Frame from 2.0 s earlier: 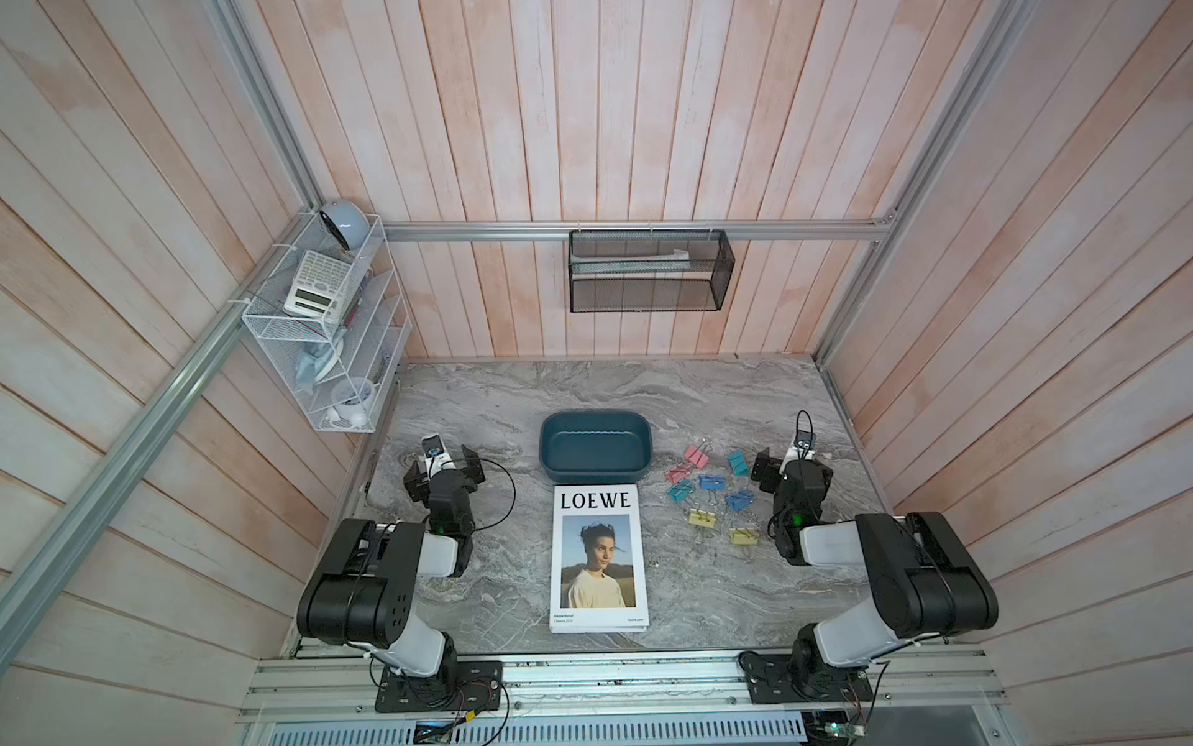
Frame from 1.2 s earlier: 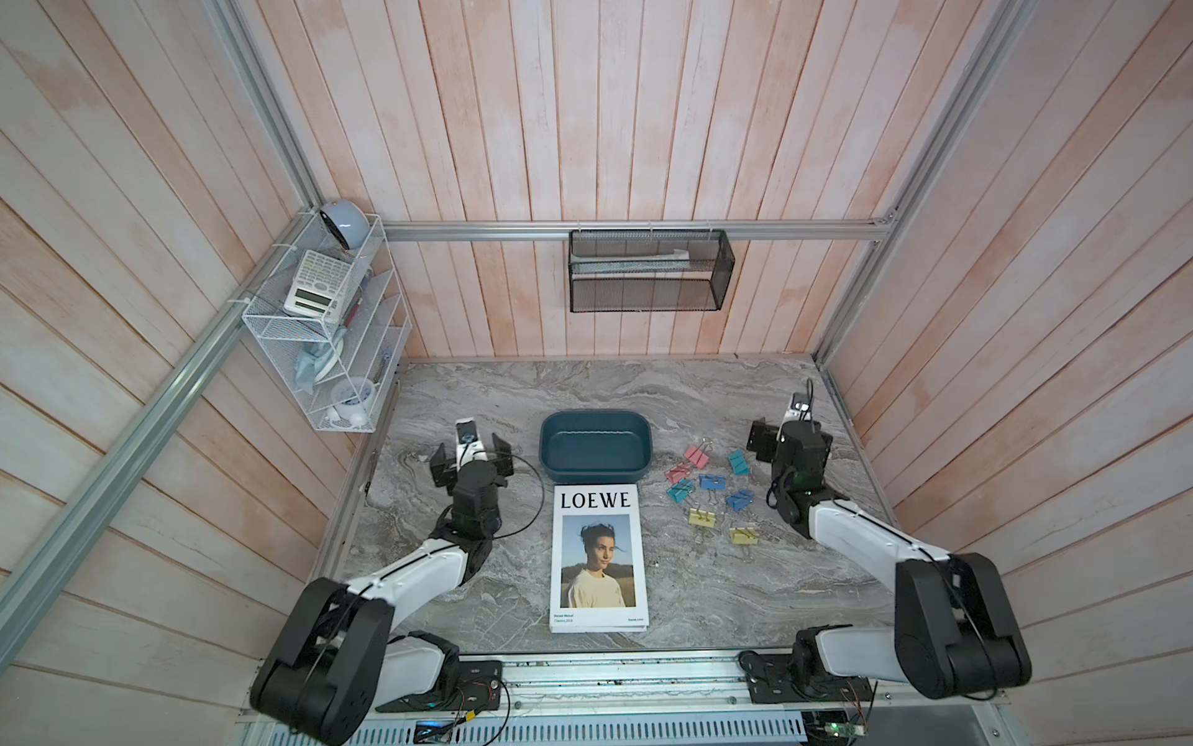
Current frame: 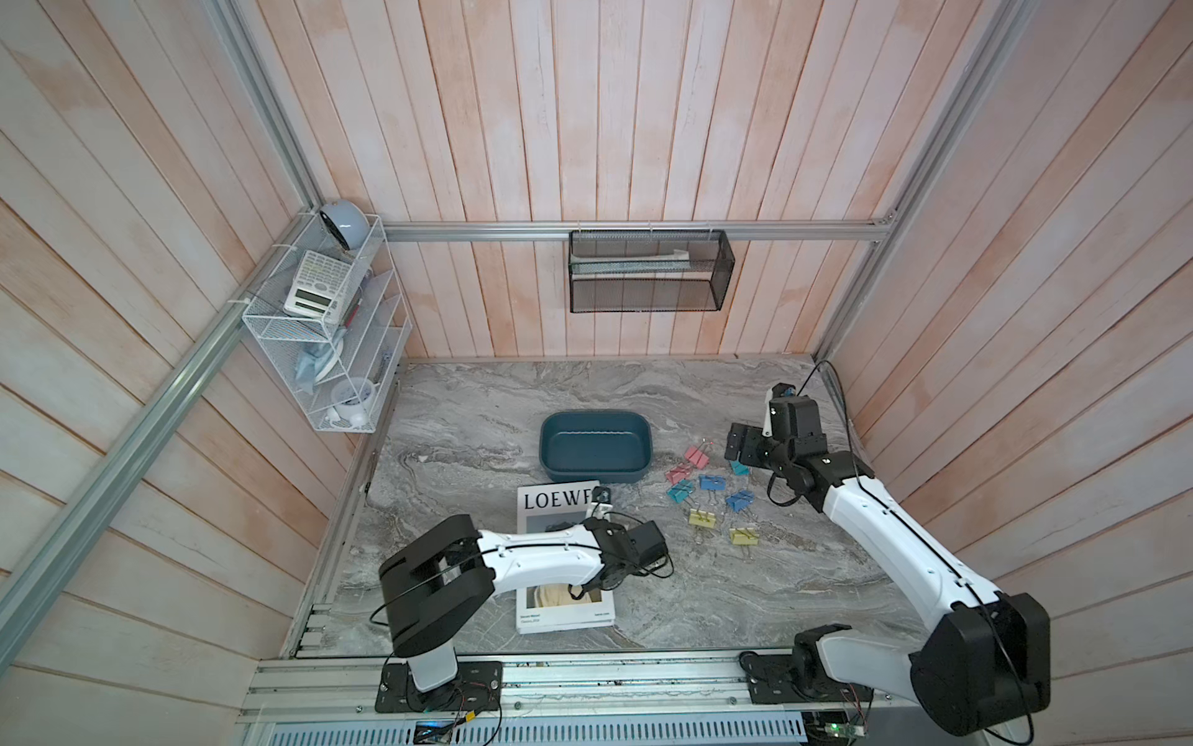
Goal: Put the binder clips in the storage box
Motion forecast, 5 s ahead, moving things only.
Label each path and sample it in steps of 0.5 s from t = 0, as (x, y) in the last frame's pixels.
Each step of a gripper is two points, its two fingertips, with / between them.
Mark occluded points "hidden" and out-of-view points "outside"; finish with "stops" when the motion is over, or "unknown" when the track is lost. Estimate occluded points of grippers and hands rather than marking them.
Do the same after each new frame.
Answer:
white LOEWE book: (565, 556) (466, 554) stops
dark teal storage box: (595, 446) (595, 446) (595, 446) (595, 446) (600, 446) (612, 473) (617, 535) (615, 558) stops
left gripper: (593, 528)/(617, 533) (475, 500)/(500, 498) (535, 435)/(555, 435) (535, 444)/(554, 444) (543, 446)/(554, 446) (554, 473)/(561, 473) (555, 535)/(563, 533) (550, 554)/(557, 552) stops
right gripper: (729, 438)/(753, 431) (662, 435)/(667, 414) (641, 423)/(658, 420) (643, 435)/(660, 435) (645, 439)/(655, 439) (658, 465)/(667, 463) (669, 522)/(677, 518) (673, 538)/(679, 529) (699, 530)/(710, 511) (705, 533)/(690, 513) (703, 524)/(699, 517)

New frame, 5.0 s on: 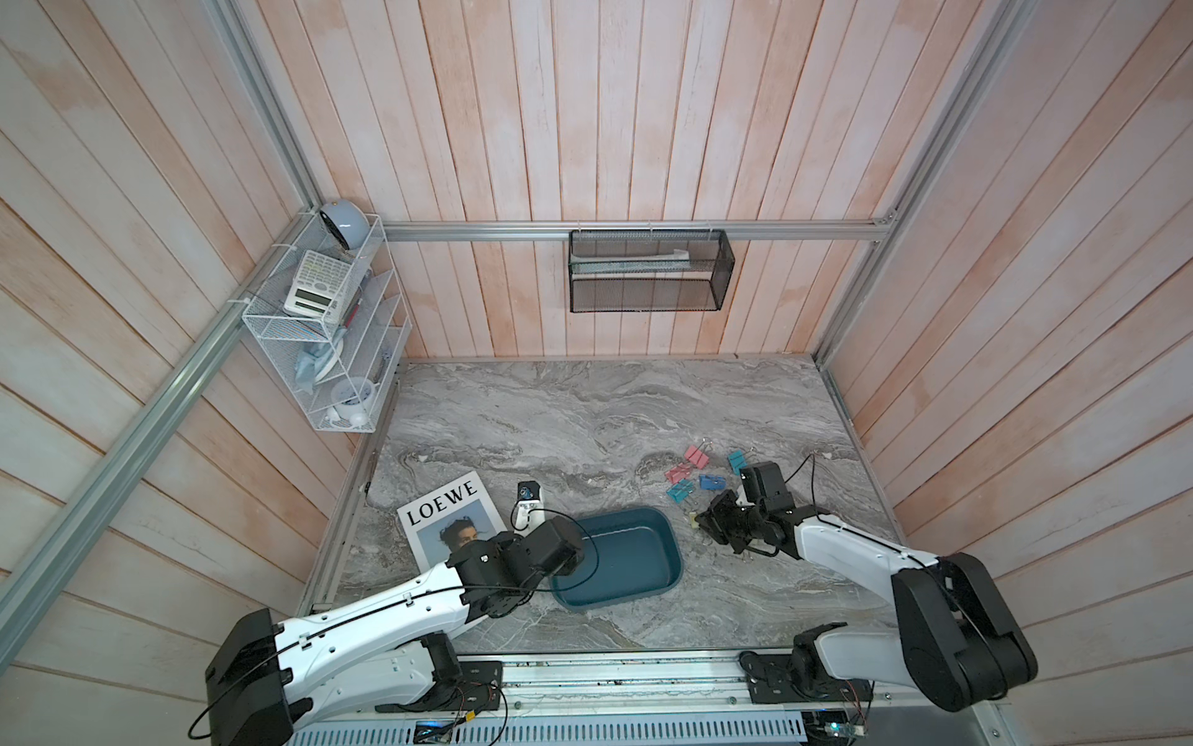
yellow binder clip: (703, 518) (706, 494) (627, 518) (585, 576) (576, 584) stops
yellow binder clip: hidden (744, 537) (744, 537) (744, 537) (744, 537) hidden (744, 537) (742, 537) (719, 519) (646, 508) (607, 560)
right gripper: (703, 524)/(699, 517) (705, 505)/(703, 500) (633, 530)/(631, 524) (594, 582)/(592, 576) (624, 583)/(618, 573) (721, 570)/(707, 550) (754, 564)/(740, 540) (752, 547)/(742, 534) (727, 520)/(723, 515) (653, 512)/(651, 507) (614, 560)/(610, 554)

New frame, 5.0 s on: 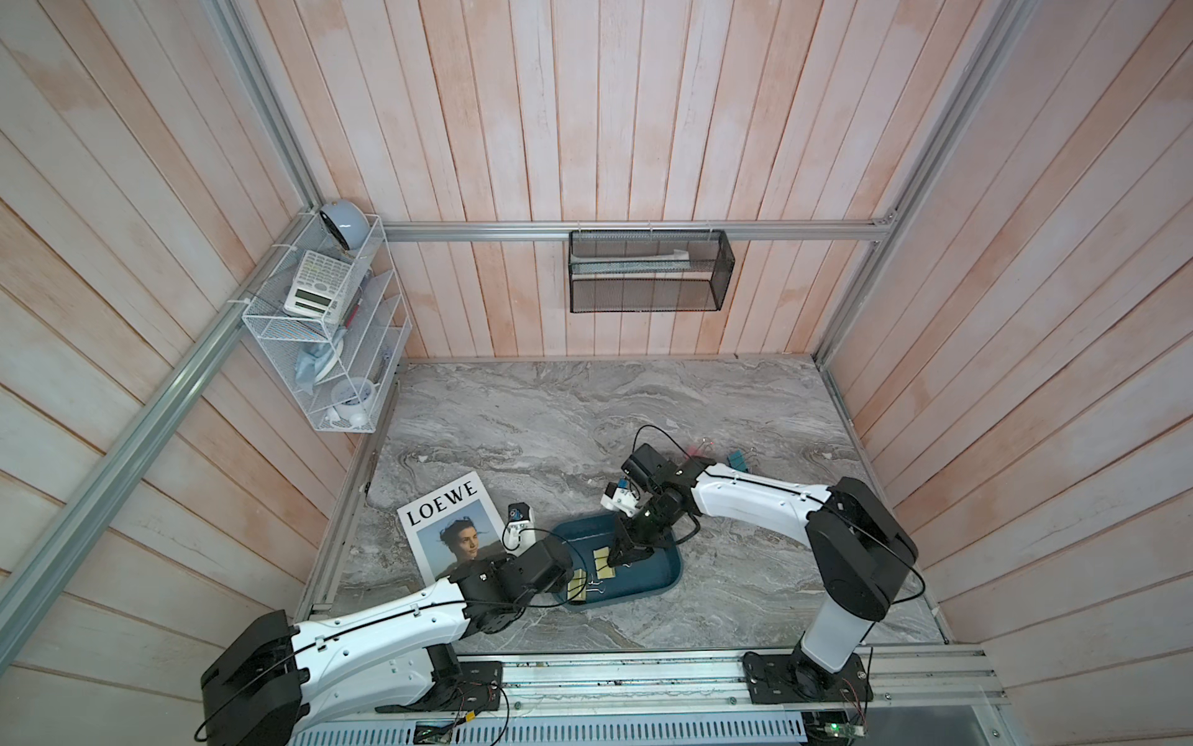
blue binder clip: hidden hidden hidden (710, 483) (709, 483) (705, 480) (695, 468) (632, 531) (627, 564) (612, 565) (608, 563)
right gripper: (611, 563)/(608, 558) (640, 535)/(632, 527) (690, 492)/(675, 479) (715, 497)/(702, 479) (719, 490)/(709, 477) (716, 478)/(714, 474) (707, 468)/(705, 464) (648, 529)/(644, 523) (640, 556)/(636, 551) (628, 558)/(623, 552) (658, 548)/(645, 539)

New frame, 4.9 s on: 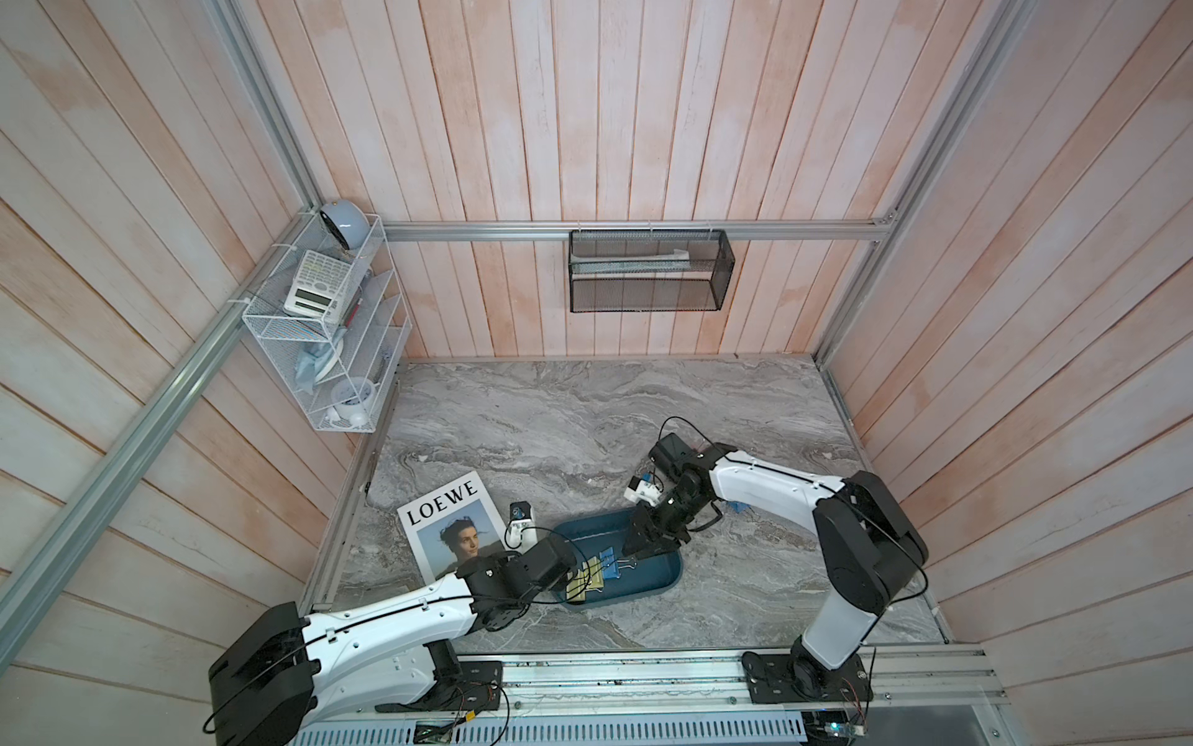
blue binder clip: (738, 502) (738, 502) (738, 502) (738, 502) (730, 496) (690, 469) (645, 511) (638, 554) (624, 563) stops
right gripper: (636, 558)/(623, 550) (749, 511)/(734, 496) (757, 522)/(748, 505) (754, 507)/(748, 496) (743, 490)/(741, 486) (704, 467)/(702, 464) (656, 505)/(654, 502) (651, 545)/(647, 541) (638, 554)/(634, 548) (663, 544)/(650, 537) (753, 482)/(740, 469)

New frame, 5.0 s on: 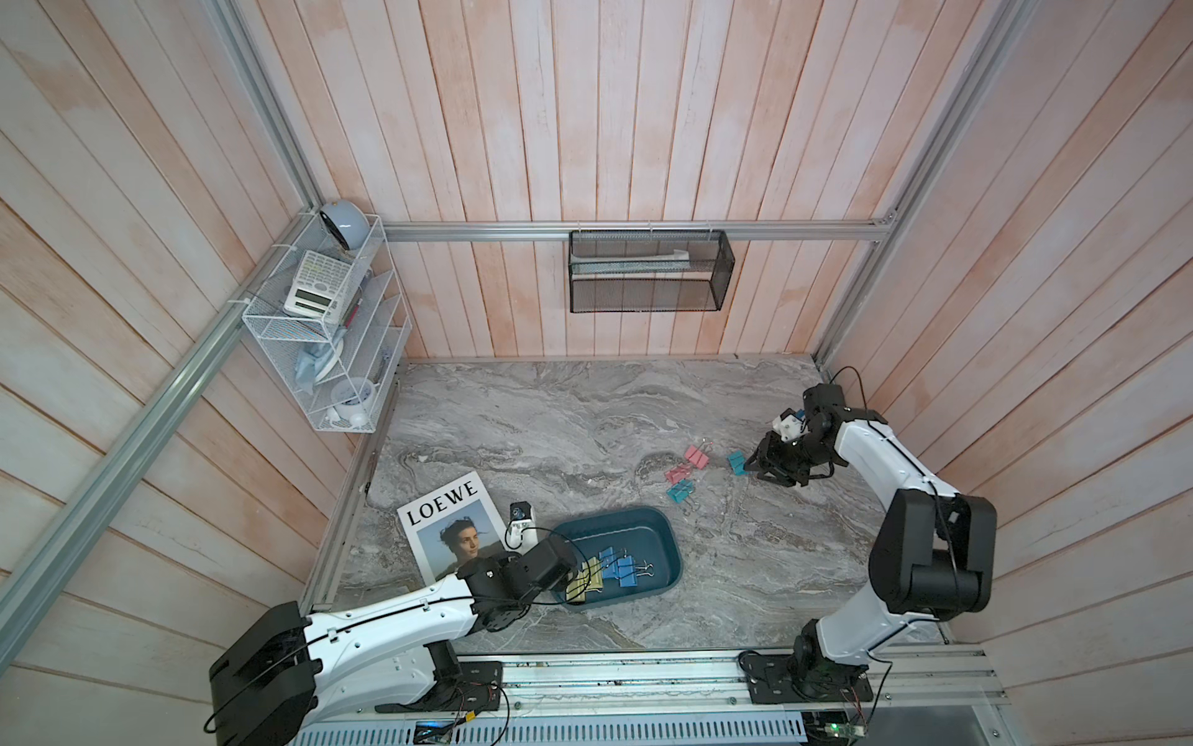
teal binder clip: (738, 464) (738, 464) (738, 464) (738, 464) (738, 464) (652, 468) (591, 513) (574, 537) (572, 546) stops
right gripper: (759, 477)/(746, 464) (764, 461)/(749, 449) (753, 459)/(742, 449) (747, 454)/(740, 448) (744, 453)/(740, 449) (654, 453)/(651, 448) (593, 498)/(589, 494) (577, 523)/(573, 519) (580, 537)/(576, 532) (584, 543)/(576, 535) (645, 492)/(633, 476)

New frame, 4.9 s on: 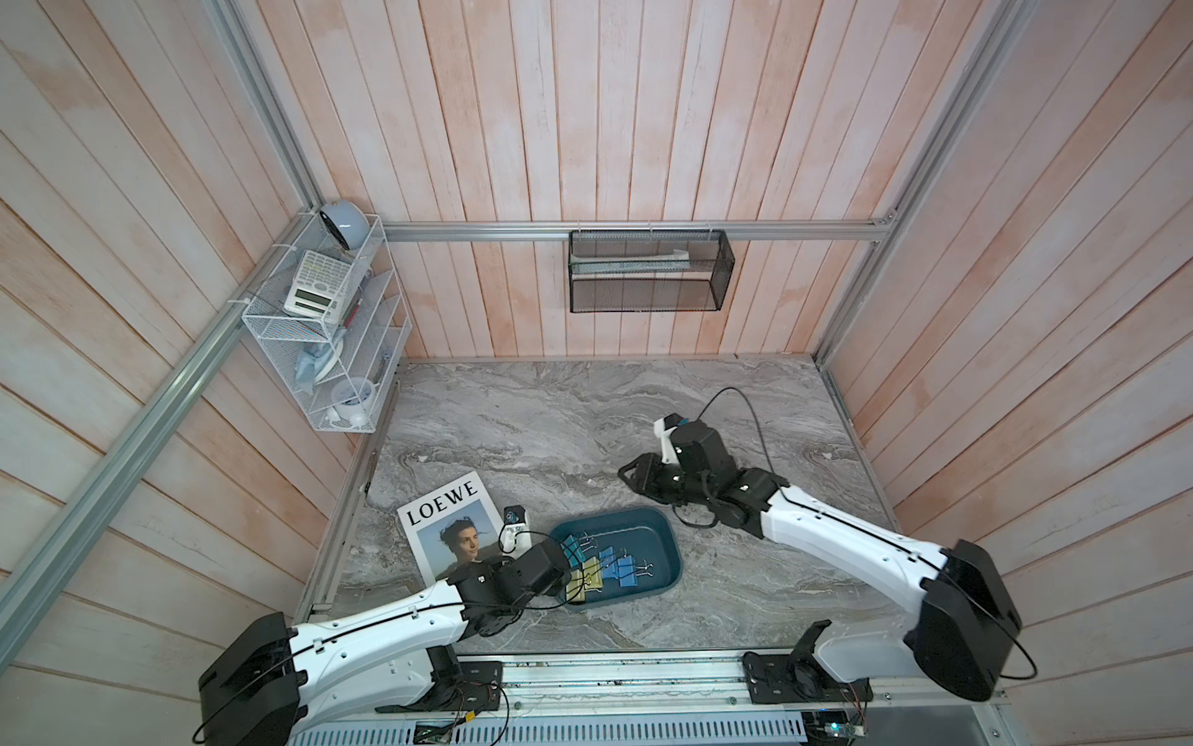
teal binder clip: hidden (680, 492) (678, 492) (681, 483) (622, 510) (592, 528) (586, 536) stops
right gripper: (632, 489)/(619, 472) (697, 505)/(690, 492) (688, 496)/(682, 487) (689, 491)/(686, 484) (635, 514)/(633, 508) (605, 530)/(603, 524) (598, 537)/(594, 532) (614, 523)/(603, 513) (669, 497)/(656, 486) (689, 478)/(677, 467) (684, 466)/(673, 455)

